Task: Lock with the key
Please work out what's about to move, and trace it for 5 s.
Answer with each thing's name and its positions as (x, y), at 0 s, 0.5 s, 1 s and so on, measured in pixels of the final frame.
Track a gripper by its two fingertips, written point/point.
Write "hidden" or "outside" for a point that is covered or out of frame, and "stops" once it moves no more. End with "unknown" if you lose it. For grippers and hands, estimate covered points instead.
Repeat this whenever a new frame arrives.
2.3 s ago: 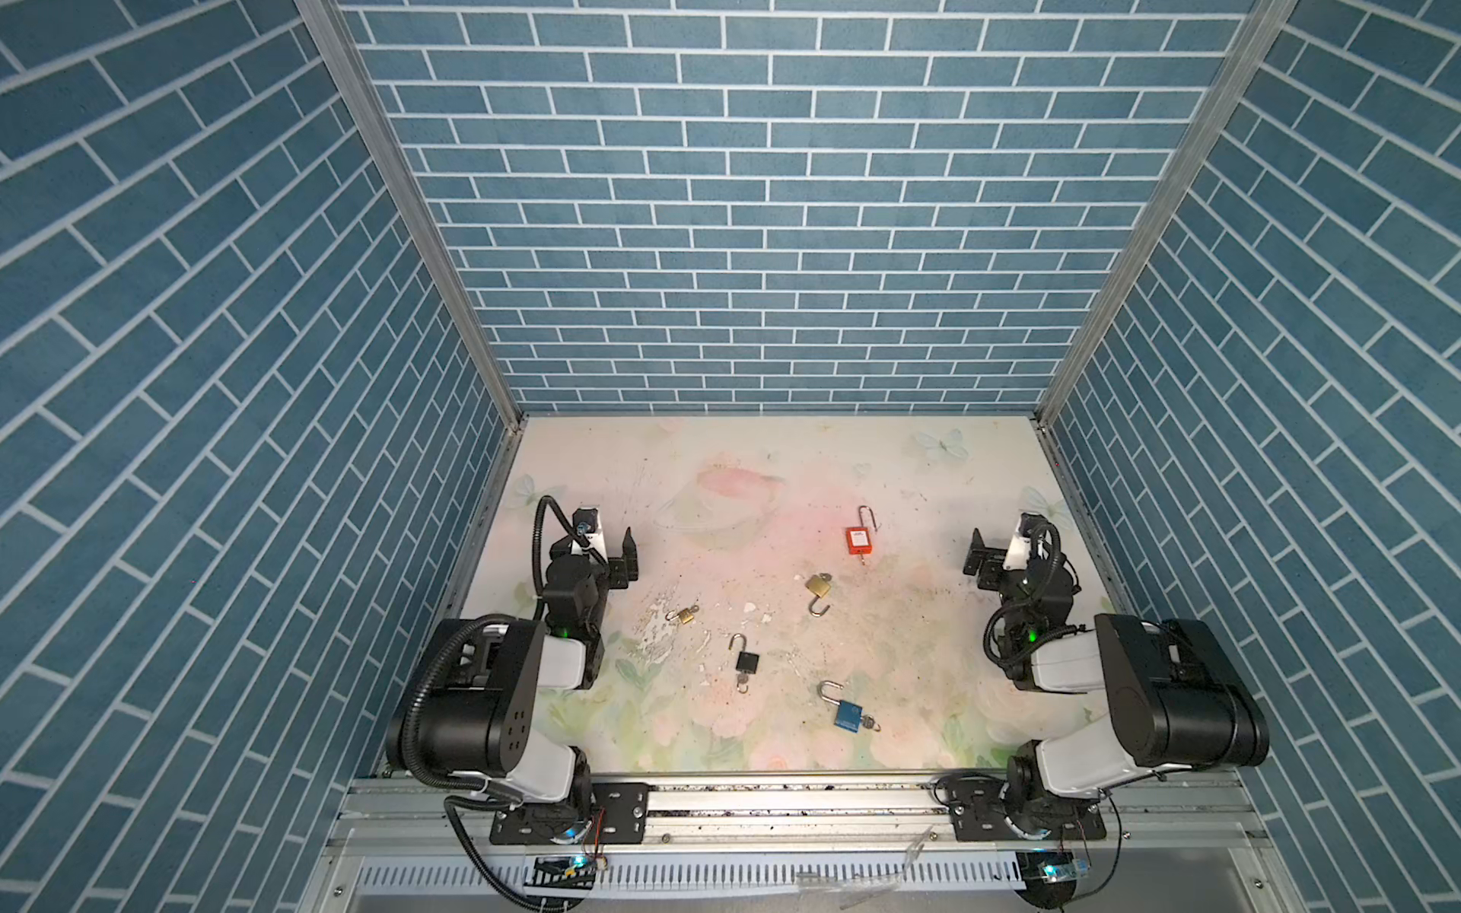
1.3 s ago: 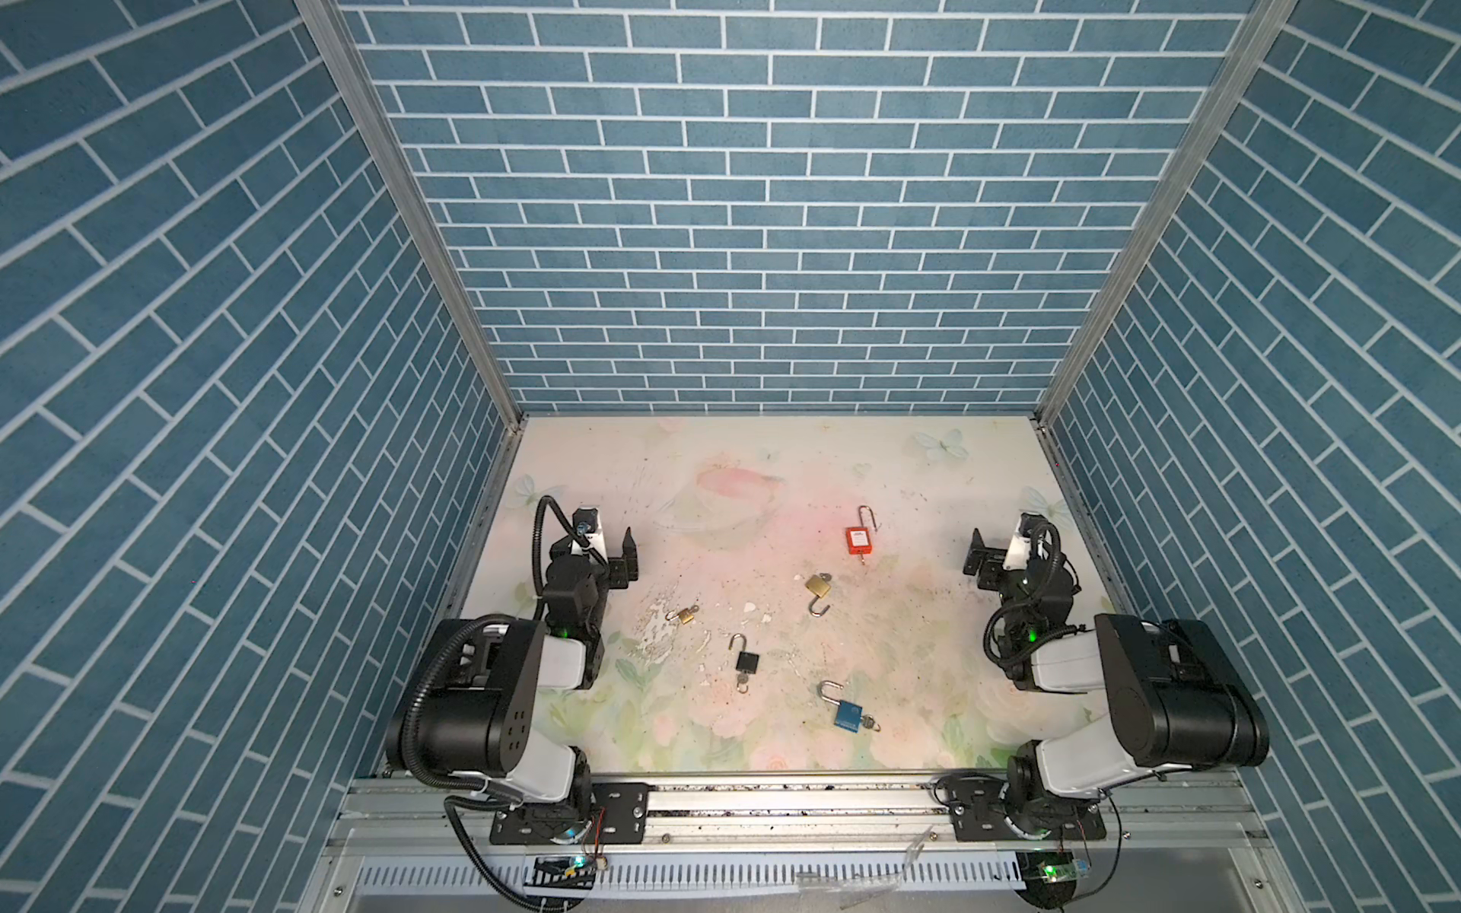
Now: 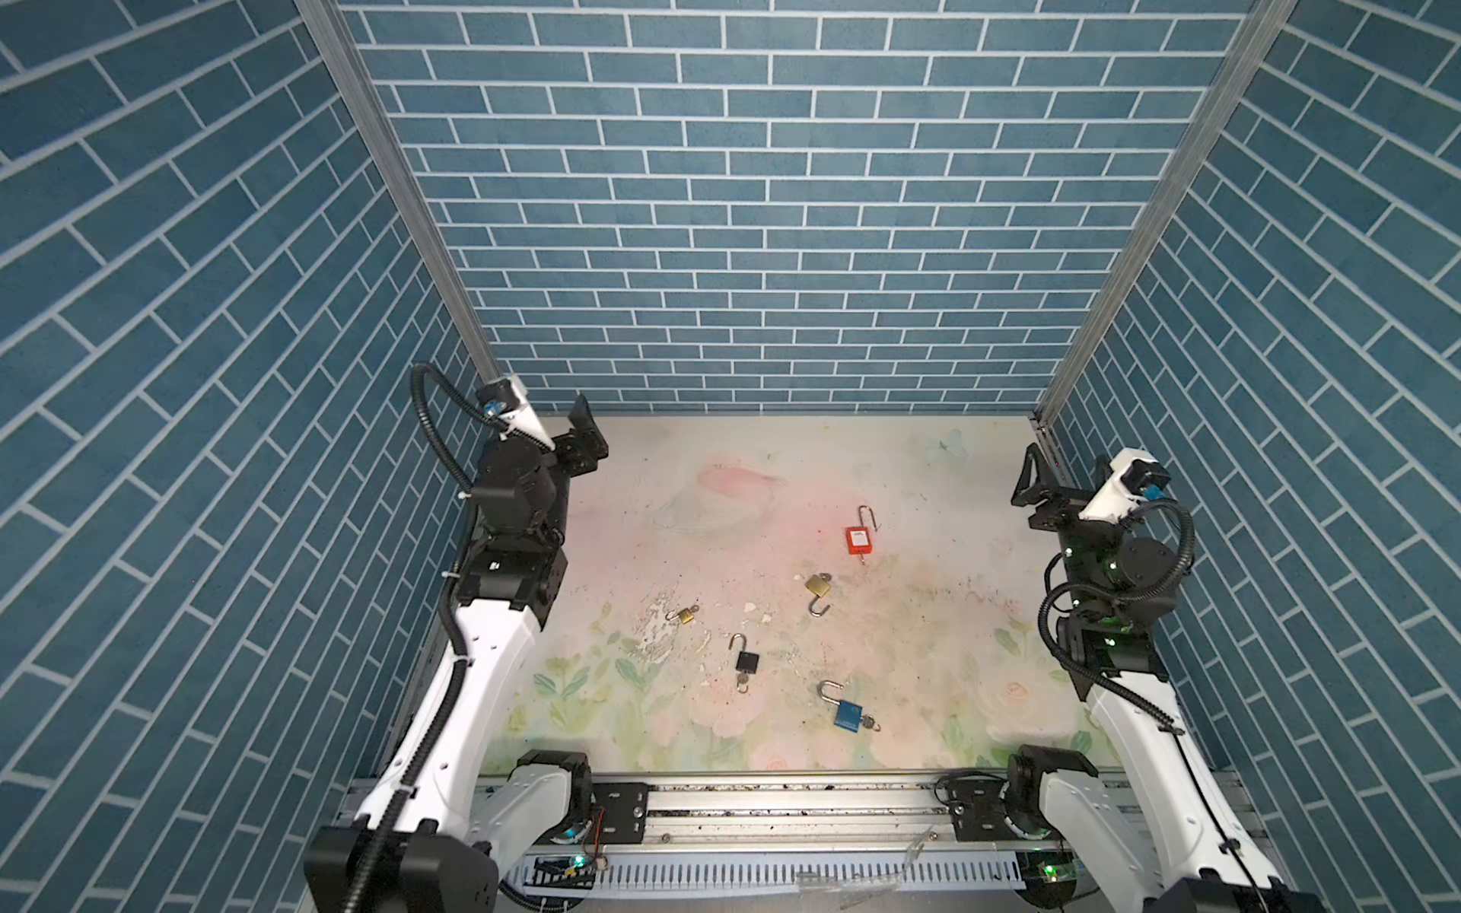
robot's left gripper: (525, 416)/(582, 399) (554, 452)/(599, 430) (646, 489)/(698, 478) (677, 595)/(726, 579) (689, 629)/(730, 600) (676, 640)/(713, 608) (675, 612)/(714, 585) (669, 597)/(709, 574) (670, 598)/(709, 573) (675, 598)/(713, 572) (694, 597)/(733, 572)
robot's right gripper: (1035, 446)/(1098, 457) (1017, 471)/(1063, 486) (917, 491)/(958, 485) (818, 572)/(851, 537) (805, 602)/(835, 557) (797, 599)/(827, 553) stops

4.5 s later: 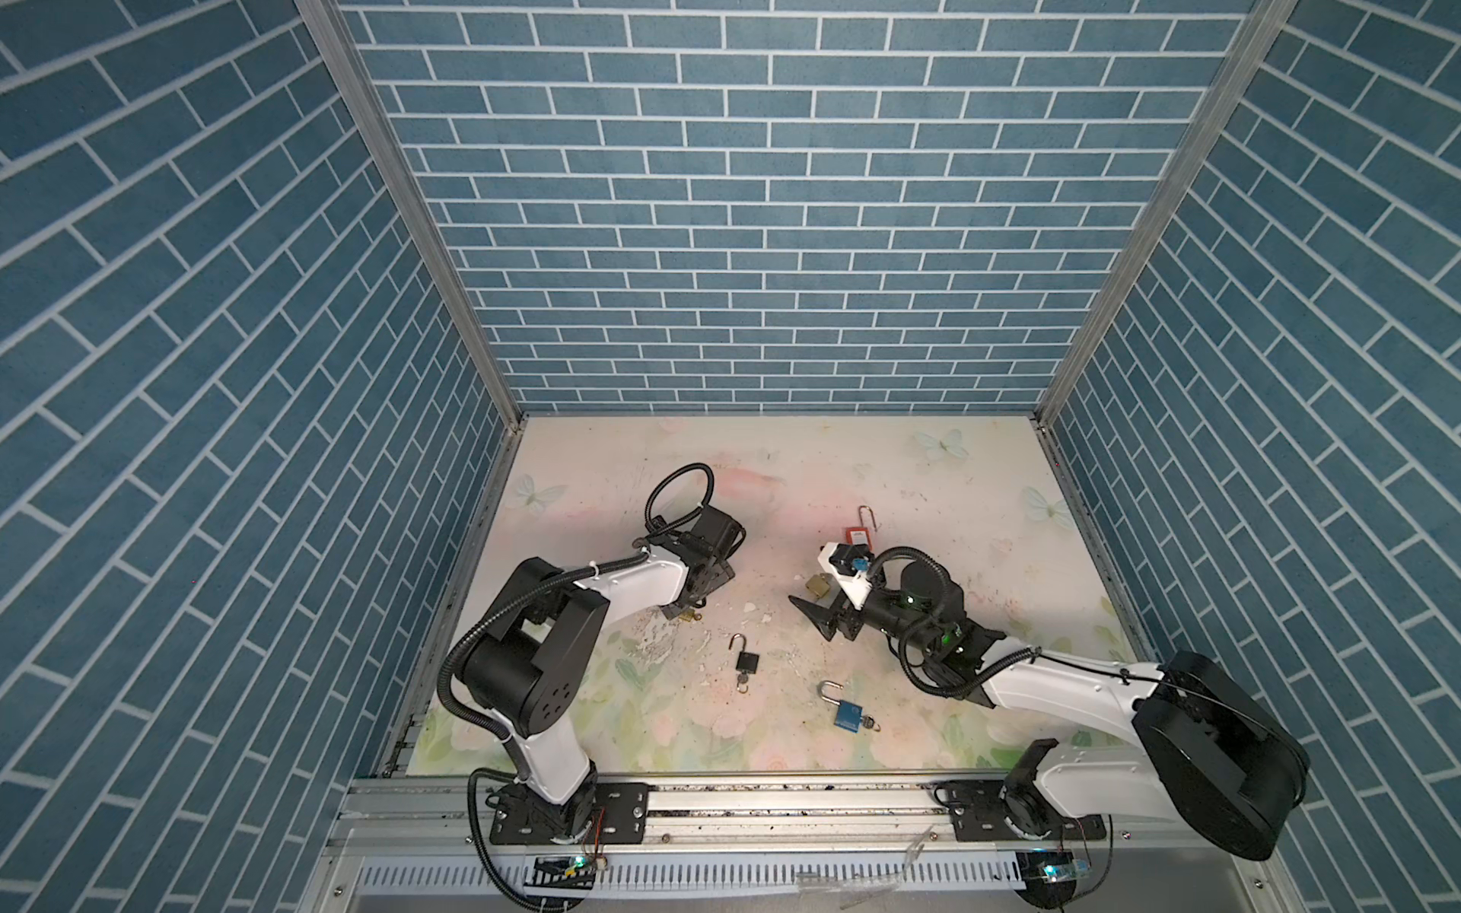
robot's left gripper: (675, 598)/(713, 572) (694, 597)/(733, 572) (673, 594)/(721, 579) (668, 614)/(711, 612) (668, 621)/(702, 619) (675, 615)/(703, 614) (678, 616)/(700, 614) (666, 624)/(701, 620) (672, 624)/(695, 622) (680, 620)/(691, 619) (685, 600)/(697, 600)

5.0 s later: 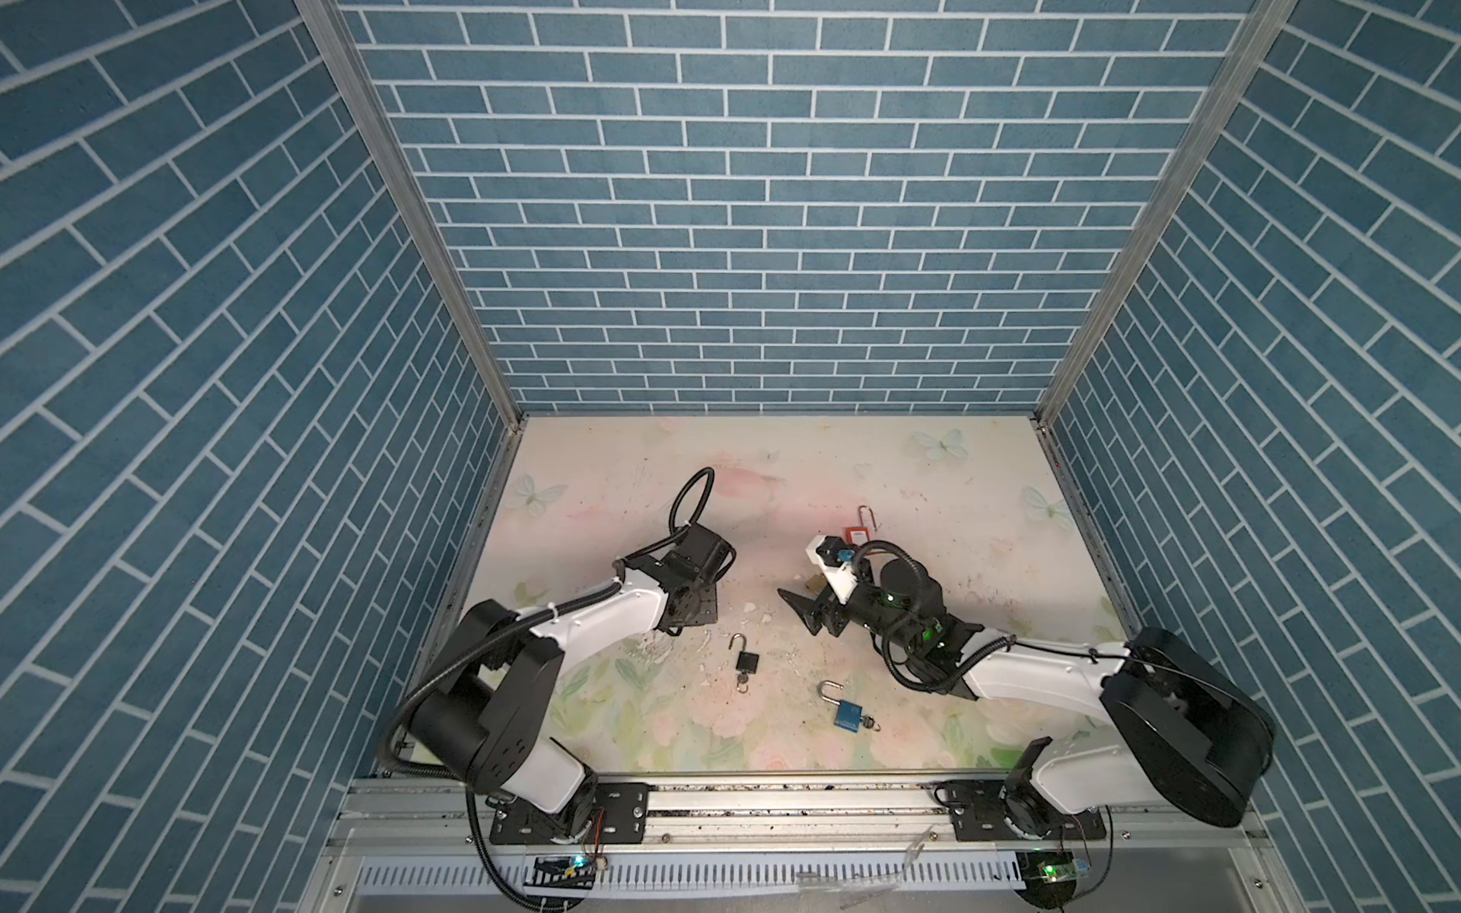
small brass padlock: hidden (776, 573) (786, 589) (789, 597) (792, 605) (792, 611) (794, 610) hidden hidden hidden hidden
robot's left gripper: (683, 607)/(694, 606) (751, 526)/(762, 533) (779, 580)/(784, 594) (785, 592)/(788, 606) stops
robot's right gripper: (780, 591)/(811, 552) (840, 535)/(881, 502) (830, 586)/(855, 545) (810, 610)/(830, 577) (805, 611)/(825, 583) (807, 584)/(831, 561) (804, 569)/(821, 561) (792, 598)/(802, 594) (789, 601)/(793, 600) stops

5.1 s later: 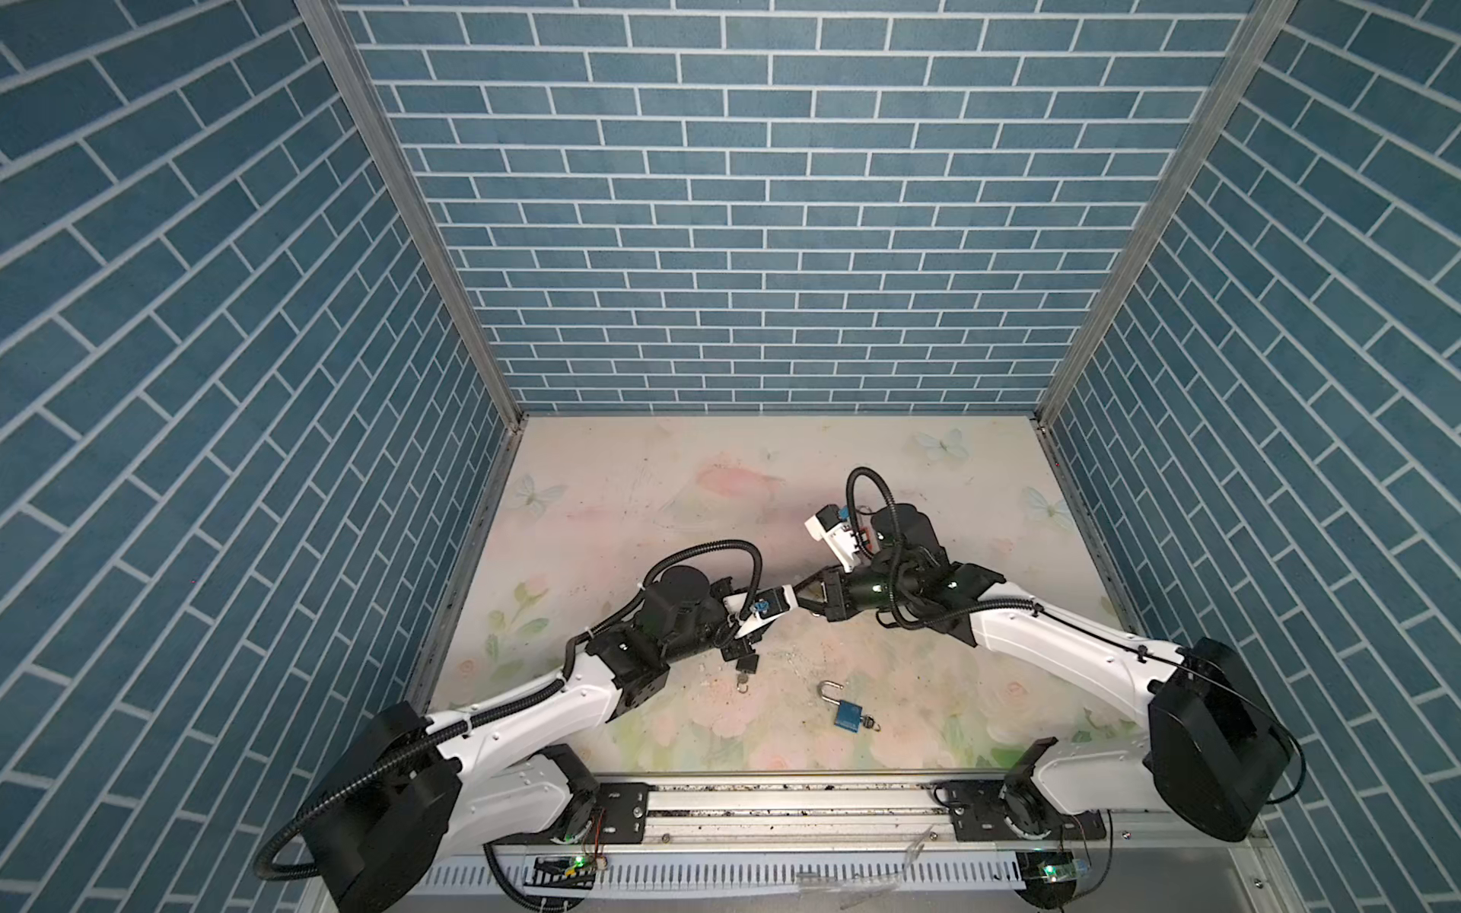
small brass padlock: hidden hidden hidden hidden (765, 561) hidden (719, 590) (706, 595) (700, 594) stops
robot's left gripper: (782, 596)/(786, 609) (784, 594)/(789, 607) (785, 585)/(790, 598) (788, 574)/(795, 586) (750, 550)/(762, 557) (718, 560)/(726, 554) (714, 592)/(718, 582) (701, 594)/(704, 584) stops
robot's right gripper: (785, 598)/(786, 598) (786, 598)/(786, 598) (783, 590)/(784, 590) (787, 578)/(793, 575) (820, 556)/(833, 535) (781, 617)/(798, 597) (737, 600)/(753, 585) (728, 597)/(738, 587) (705, 598)/(716, 588) (700, 593)/(710, 585) (697, 591)/(700, 588)

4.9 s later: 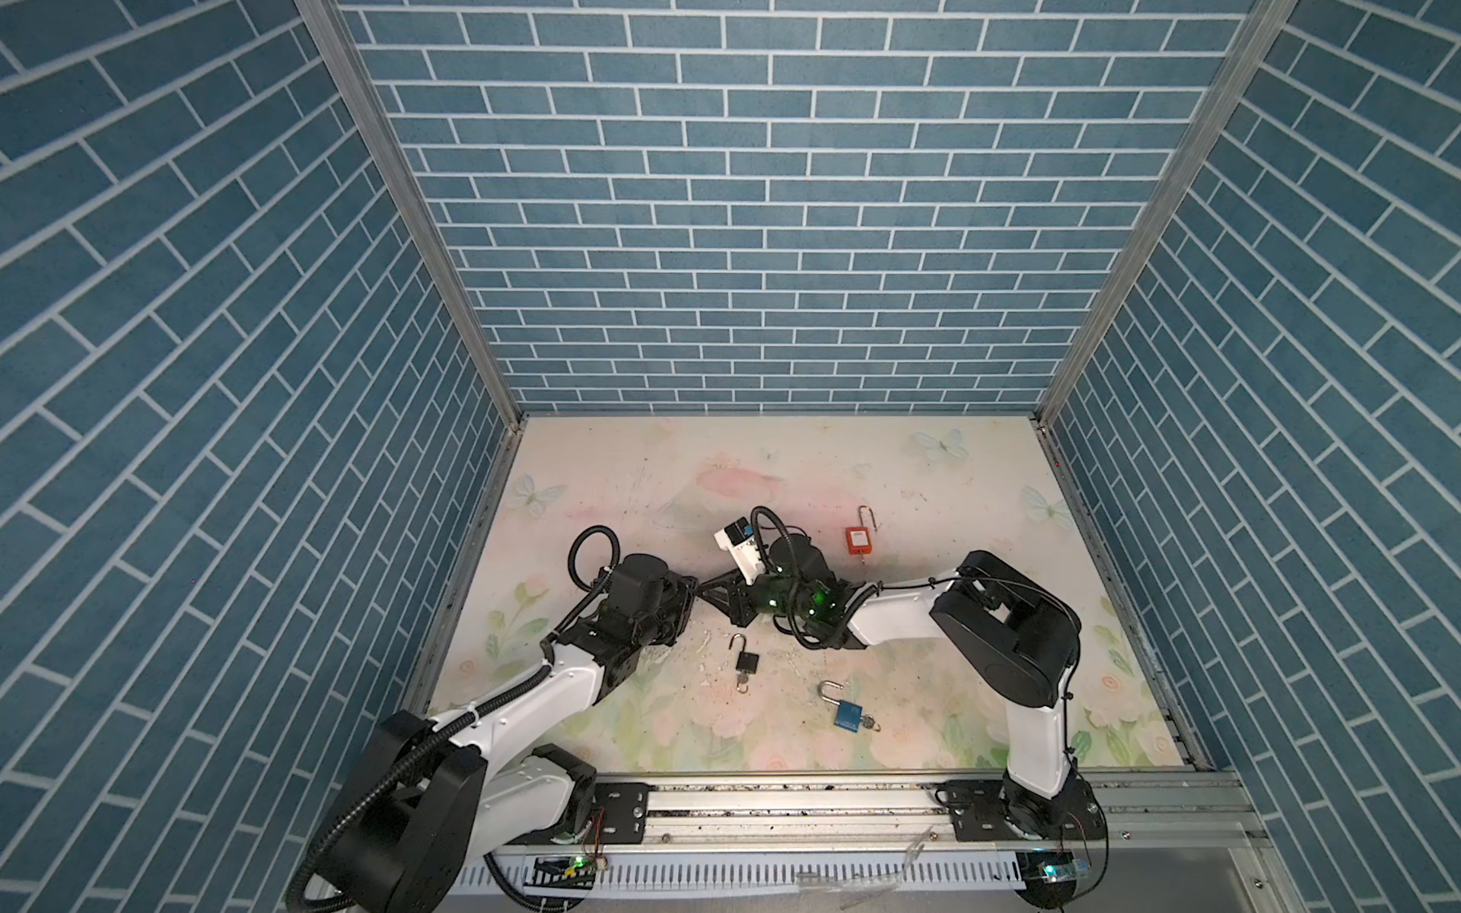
small brass padlock: (694, 591) (689, 591) hidden hidden hidden hidden hidden (692, 621) stops
robot's left gripper: (691, 590)/(694, 580) (687, 591)/(690, 580) (669, 582)/(671, 571) (645, 588)/(649, 578) (671, 626)/(681, 620) (681, 632)/(691, 626) (686, 625)/(700, 618) (669, 594)/(688, 584) (600, 563)/(641, 539) stops
robot's right gripper: (698, 590)/(702, 587) (697, 590)/(697, 590) (701, 594)/(701, 594) (724, 596)/(724, 595) (735, 603)/(735, 603) (735, 605)/(736, 604) (736, 605)/(736, 605) (734, 604)/(734, 604) (716, 614)/(717, 614) (708, 618)/(708, 618) (703, 616)/(703, 615)

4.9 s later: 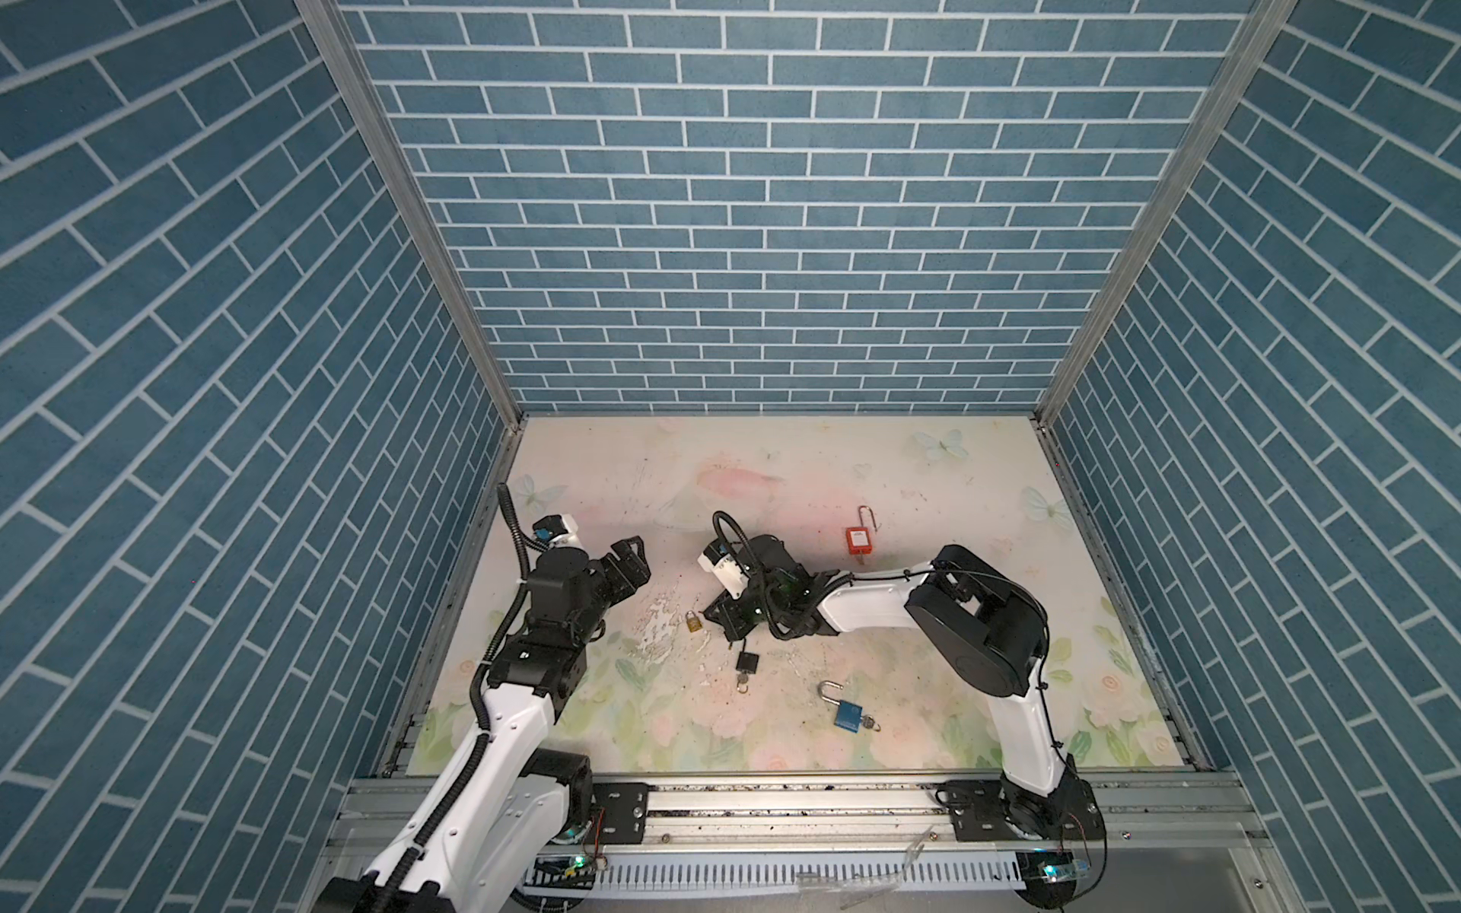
robot's left gripper: (599, 564)/(640, 540) (598, 563)/(639, 540) (595, 563)/(636, 539) (592, 566)/(633, 540) (591, 566)/(631, 540) (588, 566)/(629, 540) (587, 569)/(628, 542) (585, 570)/(626, 543) (600, 563)/(647, 545) (694, 634)/(740, 636) (736, 646)/(773, 651)
robot's right gripper: (704, 616)/(705, 616) (698, 619)/(702, 615) (695, 619)/(704, 612) (694, 612)/(707, 601) (693, 617)/(709, 604) (688, 620)/(703, 607) (684, 623)/(698, 612) (685, 624)/(698, 613) (717, 576)/(738, 555) (790, 604)/(826, 583) (843, 615)/(884, 601)

